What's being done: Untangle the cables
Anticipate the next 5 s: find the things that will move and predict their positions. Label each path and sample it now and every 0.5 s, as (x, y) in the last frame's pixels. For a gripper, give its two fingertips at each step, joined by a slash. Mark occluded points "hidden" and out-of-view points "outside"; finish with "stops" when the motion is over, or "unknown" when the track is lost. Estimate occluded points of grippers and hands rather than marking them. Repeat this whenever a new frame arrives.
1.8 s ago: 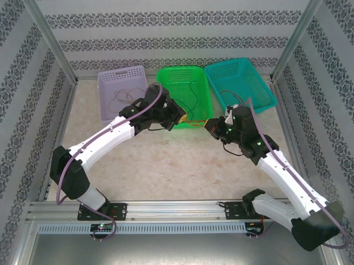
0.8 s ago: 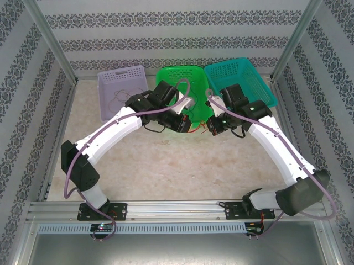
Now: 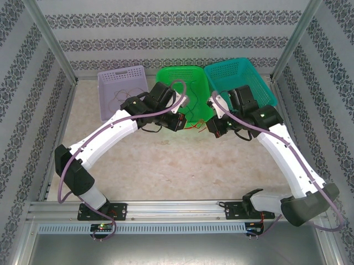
red cable: (197, 126) (200, 129) (198, 131) (196, 126) (199, 119) (200, 119) (200, 118) (200, 134) stops
robot's left gripper: (184, 124)/(184, 124) (188, 130)/(189, 130) (188, 133)/(188, 133) (183, 126)/(183, 126) (187, 121)/(188, 121) (189, 121)/(189, 121) (188, 121)/(189, 121) (185, 99)/(195, 97) (193, 117)/(202, 114) (194, 123)/(200, 120) (193, 130)/(200, 128)
robot's right gripper: (208, 125)/(208, 125) (210, 126)/(210, 126) (206, 126)/(209, 124) (218, 121)/(223, 125) (207, 118)/(206, 126) (204, 114)/(203, 118) (204, 114)/(204, 115) (197, 123)/(198, 123) (195, 134)/(195, 133) (195, 133)/(195, 132) (195, 130)/(195, 130)

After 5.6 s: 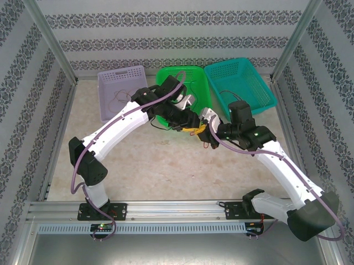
robot's left gripper: (193, 129)/(199, 128) (195, 127)/(195, 127) (190, 127)/(197, 125) (192, 132)/(197, 131) (196, 132)/(198, 132) (196, 132)/(196, 132) (192, 133)/(192, 133) (192, 132)/(192, 132) (192, 132)/(192, 132) (190, 126)/(190, 126) (192, 130)/(192, 130)
robot's right gripper: (195, 133)/(195, 133) (196, 134)/(197, 134) (195, 139)/(195, 138) (195, 138)/(195, 138) (196, 138)/(196, 138) (196, 139)/(197, 136) (202, 136)/(207, 130) (197, 140)/(199, 137) (198, 138)/(198, 138) (199, 143)/(199, 143) (201, 138)/(201, 137)

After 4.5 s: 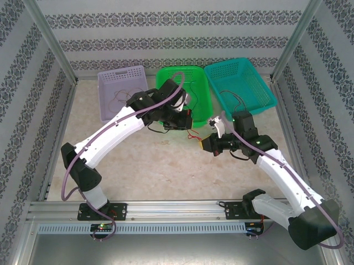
red cable: (196, 137) (198, 138) (201, 131) (184, 124) (173, 125) (170, 121) (178, 111) (185, 108) (188, 110) (183, 117) (186, 120)
robot's left gripper: (190, 126)/(190, 126) (192, 130)/(192, 130) (191, 133)/(191, 133) (158, 106)/(158, 106) (168, 98)/(168, 98) (168, 81)/(168, 81) (167, 76)/(167, 75) (169, 75)/(169, 75) (171, 75)/(171, 75) (179, 81)/(179, 81) (180, 84)/(180, 84)
robot's right gripper: (199, 144)/(199, 143) (201, 138)/(201, 138) (211, 124)/(212, 124) (203, 137)/(203, 137) (178, 157)/(178, 157) (173, 171)/(173, 170) (179, 164)/(179, 162) (191, 122)/(204, 110) (185, 102)/(200, 92) (177, 106)/(185, 97) (184, 100)/(184, 100)

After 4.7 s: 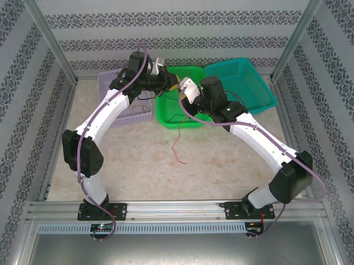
red cable: (181, 120) (189, 120) (197, 119) (202, 128) (206, 130) (206, 132) (204, 132) (216, 117) (234, 90) (232, 87) (233, 90)
robot's left gripper: (180, 83)/(180, 83) (180, 83)/(180, 83) (180, 83)/(180, 83) (170, 88)/(179, 84) (177, 106)/(184, 104) (181, 108)/(182, 108) (173, 98)/(173, 97) (161, 83)/(169, 71) (154, 97)/(163, 87) (153, 107)/(162, 98) (153, 106)/(162, 97)
robot's right gripper: (180, 100)/(180, 100) (183, 106)/(189, 98) (182, 107)/(182, 107) (186, 116)/(186, 115) (189, 122)/(189, 122) (189, 122)/(189, 122) (186, 122)/(186, 122) (205, 110)/(205, 110) (237, 56)/(237, 56) (236, 67)/(236, 67) (234, 81)/(238, 81)

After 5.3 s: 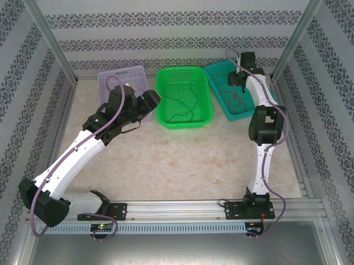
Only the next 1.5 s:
robot's left gripper: (148, 107)/(158, 98) (134, 119)/(152, 109) (93, 146)/(115, 142) (96, 139)/(116, 136)
robot's right gripper: (233, 80)/(243, 81) (248, 66)/(269, 74) (236, 141)/(257, 144) (236, 128)/(255, 131)

